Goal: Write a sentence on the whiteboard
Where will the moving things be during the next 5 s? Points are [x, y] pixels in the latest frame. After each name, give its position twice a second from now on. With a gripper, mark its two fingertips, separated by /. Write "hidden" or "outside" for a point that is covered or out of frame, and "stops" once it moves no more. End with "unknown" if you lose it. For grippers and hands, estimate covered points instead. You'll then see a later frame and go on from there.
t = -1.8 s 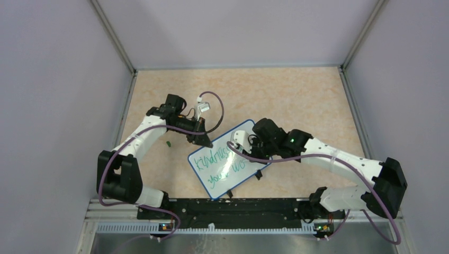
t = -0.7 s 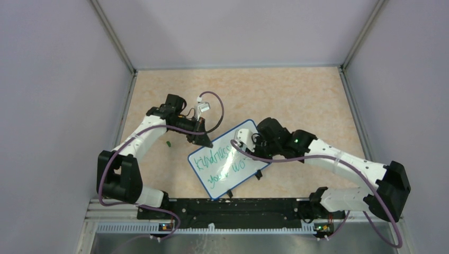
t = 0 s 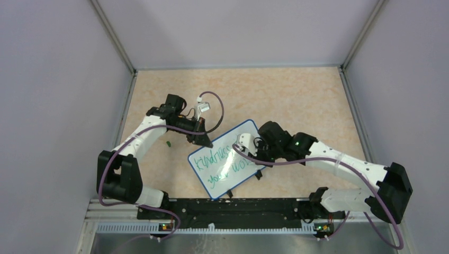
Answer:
white marker pen: [256, 161] [257, 158] [257, 155] [259, 156] [260, 156] [260, 156] [259, 156] [259, 156] [260, 152] [259, 148] [261, 156]
robot's right gripper: [256, 162]/[257, 161] [256, 158]/[257, 157] [257, 155]/[257, 154] [258, 157]/[258, 156] [260, 155]/[260, 154] [260, 154]/[260, 153] [258, 156]/[258, 155] [260, 160]/[260, 159] [261, 152]/[261, 151] [259, 147]/[259, 146] [262, 156]/[262, 155]

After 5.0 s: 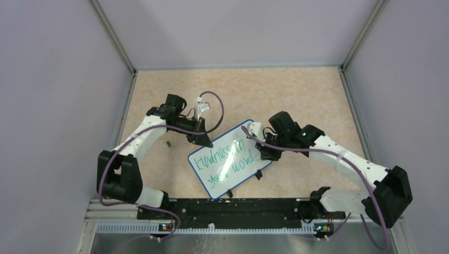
robot's right gripper: [262, 157]/[262, 156] [263, 156]/[264, 155] [265, 151]/[265, 150] [263, 150]/[264, 149] [264, 152]/[264, 151] [266, 153]/[266, 152] [264, 158]/[264, 157] [265, 157]/[265, 156] [269, 154]/[269, 153] [270, 155]/[270, 154] [261, 146]/[261, 146]

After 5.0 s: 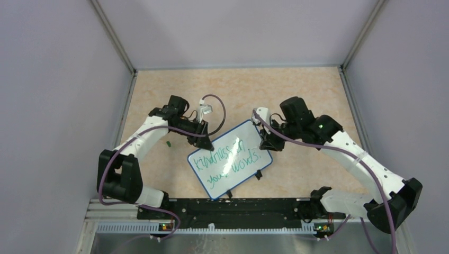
white marker pen: [260, 147] [260, 145] [263, 137] [263, 137] [263, 137] [263, 136] [255, 121] [248, 112] [246, 112] [243, 113] [240, 110]
green marker cap: [168, 144] [168, 144] [168, 144] hidden hidden hidden hidden hidden [211, 116] [211, 112] [212, 110]
robot's left gripper: [210, 146]/[213, 148] [187, 116]/[196, 123] [167, 132]/[174, 143] [165, 139]/[171, 148] [166, 141]/[172, 149] [170, 143]/[171, 144] [183, 89]/[184, 91] [207, 110]/[207, 111] [213, 117]/[212, 118] [212, 110]/[212, 111] [214, 106]/[213, 106]
robot's right gripper: [260, 146]/[261, 145] [260, 143]/[260, 142] [264, 136]/[264, 136] [264, 136]/[265, 135] [264, 136]/[265, 136] [264, 136]/[265, 135] [256, 117]/[257, 116] [250, 111]/[250, 110] [248, 111]/[248, 111] [246, 114]/[246, 114] [241, 110]/[241, 110]

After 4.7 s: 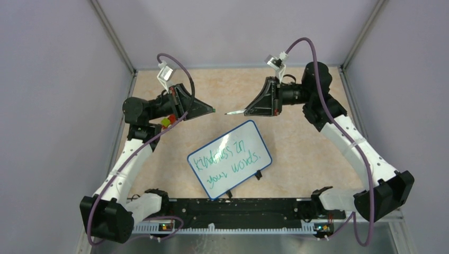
white marker pen: [242, 112] [239, 109] [235, 107] [233, 106] [230, 106] [226, 104] [224, 103] [223, 102] [224, 106] [248, 100] [273, 103]
green marker cap: [211, 110] [212, 109] [213, 108] [213, 108] [213, 108] [213, 106] [212, 104] [211, 104] [212, 107] [236, 99] [262, 102]
robot's left gripper: [212, 108]/[212, 109] [214, 105]/[214, 106] [215, 106]/[214, 106] [215, 106]/[214, 106] [215, 105]/[215, 106] [216, 104]/[215, 104] [214, 101]/[214, 102] [214, 102]/[214, 102] [215, 103]/[215, 105] [204, 93]/[213, 100] [190, 94]/[206, 101]
robot's right gripper: [244, 113]/[244, 112] [240, 108]/[240, 107] [237, 108]/[237, 107] [235, 108]/[235, 107] [231, 106]/[231, 106] [224, 107]/[225, 106] [222, 104]/[222, 104] [221, 105]/[221, 105] [221, 107]/[221, 107] [246, 100]/[246, 100] [284, 109]/[285, 109]

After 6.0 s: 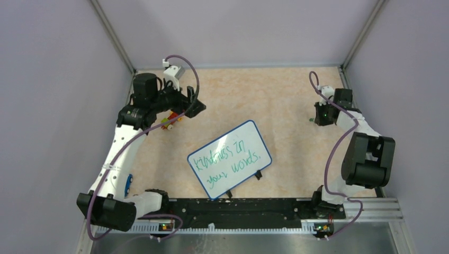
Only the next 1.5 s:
white marker pen: [321, 121] [319, 127] [316, 133] [314, 137]
robot's left gripper: [189, 99]/[205, 106] [189, 100]/[205, 107] [189, 101]/[204, 108] [175, 98]/[192, 102]
robot's right gripper: [316, 121]/[317, 121] [312, 133]/[314, 132] [307, 137]/[317, 134] [307, 107]/[320, 103]

